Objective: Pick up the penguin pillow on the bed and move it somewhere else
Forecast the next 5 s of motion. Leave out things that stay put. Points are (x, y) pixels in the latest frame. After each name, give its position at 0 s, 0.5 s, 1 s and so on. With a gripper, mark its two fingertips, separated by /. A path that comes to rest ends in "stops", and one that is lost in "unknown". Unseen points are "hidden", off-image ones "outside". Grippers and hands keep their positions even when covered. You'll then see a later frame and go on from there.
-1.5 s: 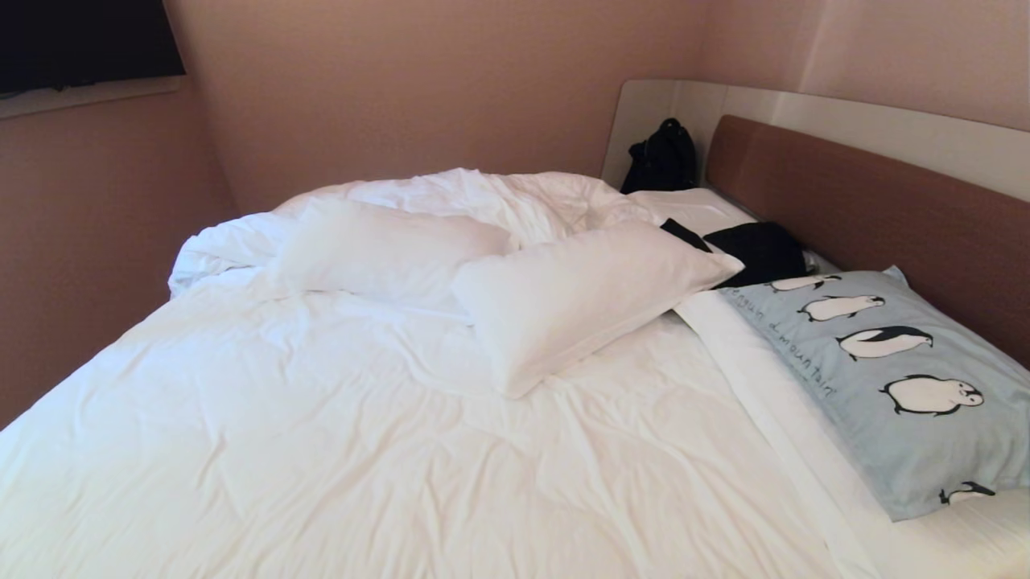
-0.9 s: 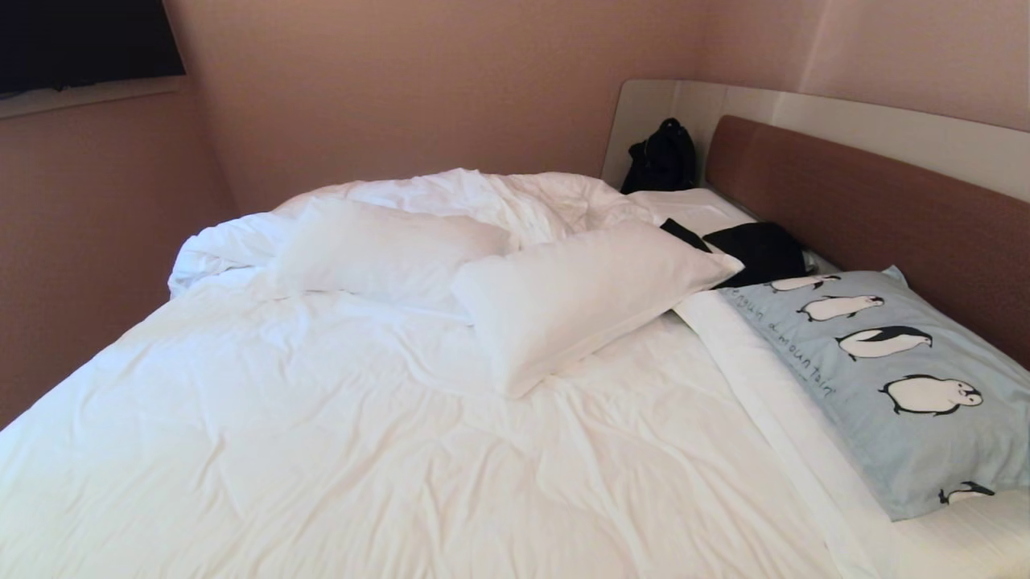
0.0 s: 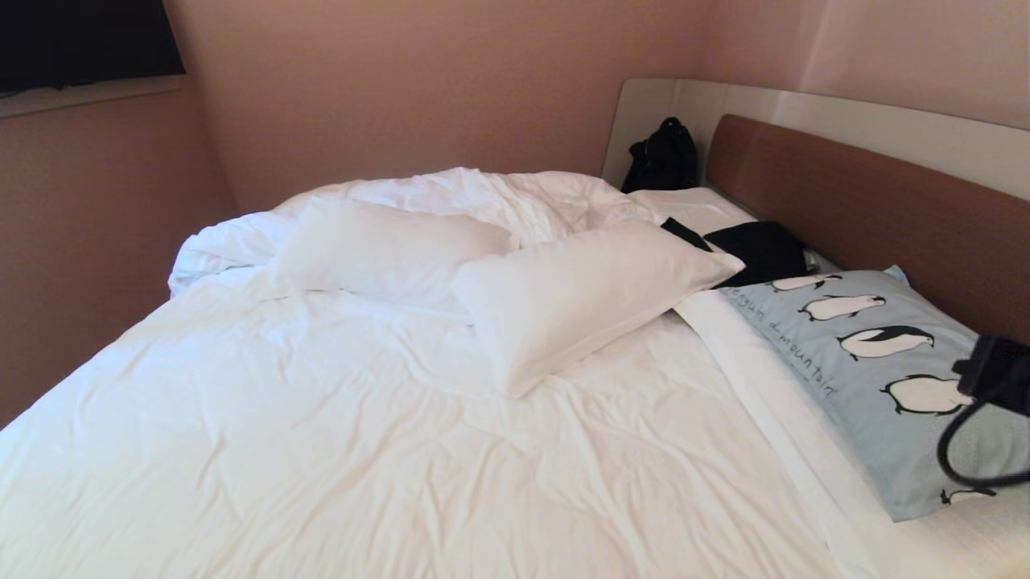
blue penguin pillow: (898, 380) (898, 380) (898, 380) (898, 380) (898, 380) (899, 380) (900, 379) (902, 378) (906, 376) (910, 374) (917, 371)
robot's right gripper: (956, 355)/(956, 355) (916, 320)/(916, 320) (919, 304)/(919, 304) (924, 310)/(925, 310) (908, 322)/(950, 333) (888, 335)/(950, 353) (872, 362)/(938, 382) (869, 379)/(933, 400) (895, 384)/(922, 393) (920, 362)/(921, 363) (926, 331)/(926, 331)

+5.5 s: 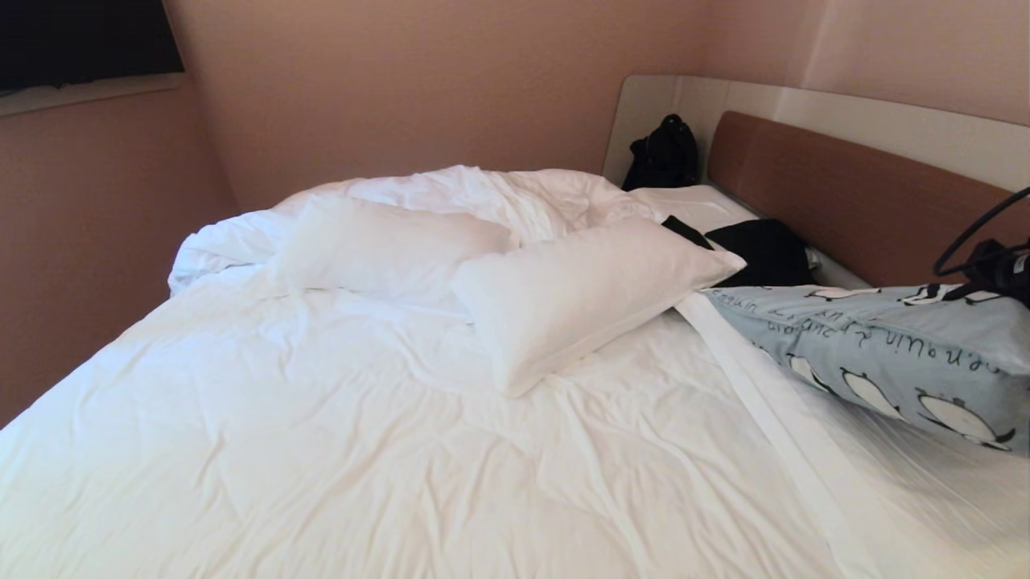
blue penguin pillow: (922, 355) (910, 336) (913, 328) (920, 323) (921, 324) (918, 327) (915, 329) stops
robot's right gripper: (949, 286)/(949, 287) (939, 251)/(939, 251) (945, 236)/(945, 236) (950, 231)/(950, 232) (945, 234)/(946, 234) stops

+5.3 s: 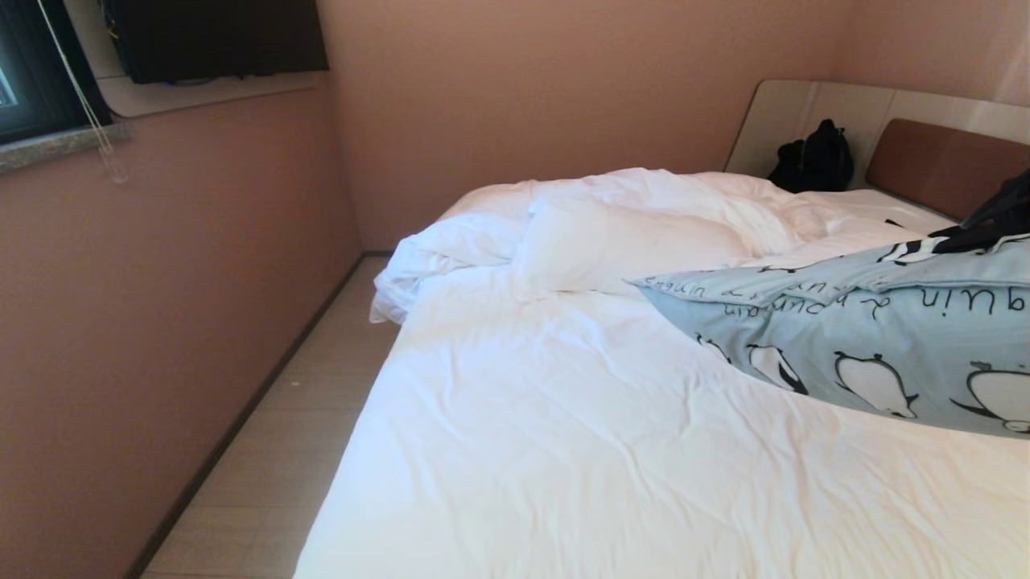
blue penguin pillow: (909, 331) (889, 339) (861, 347) (774, 354) (708, 314) (646, 358) (620, 409) (620, 443) stops
robot's right gripper: (937, 236)/(937, 237) (920, 239)/(920, 240) (865, 255)/(865, 255) (747, 269)/(747, 270) (680, 235)/(680, 235) (617, 284)/(617, 284) (598, 367)/(599, 367) (594, 404)/(610, 400) (593, 365)/(640, 358) (732, 324)/(733, 324) (1026, 355)/(1026, 355)

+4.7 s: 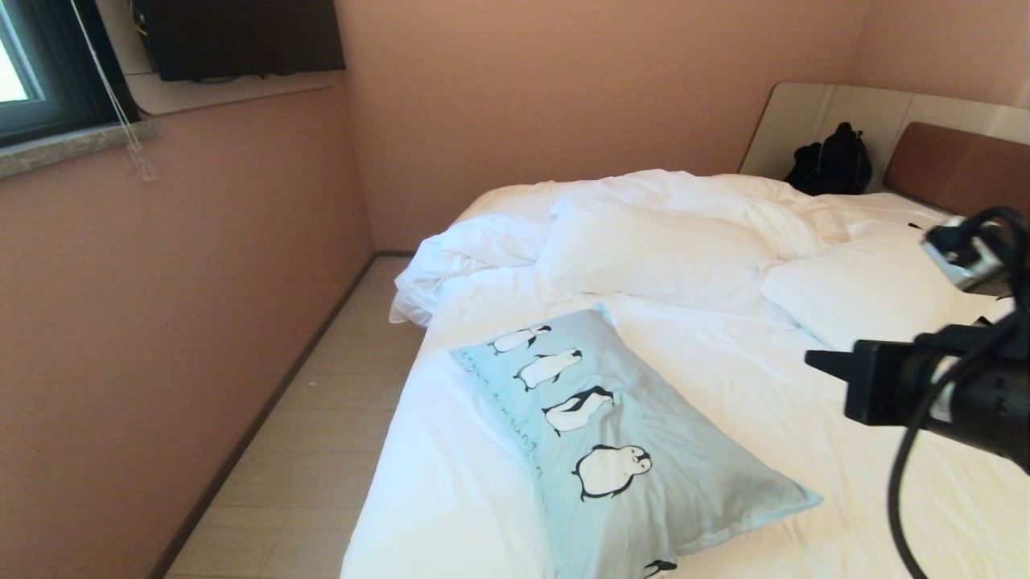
robot's right gripper: (806, 343)/(807, 343) outside outside outside outside outside outside outside stops

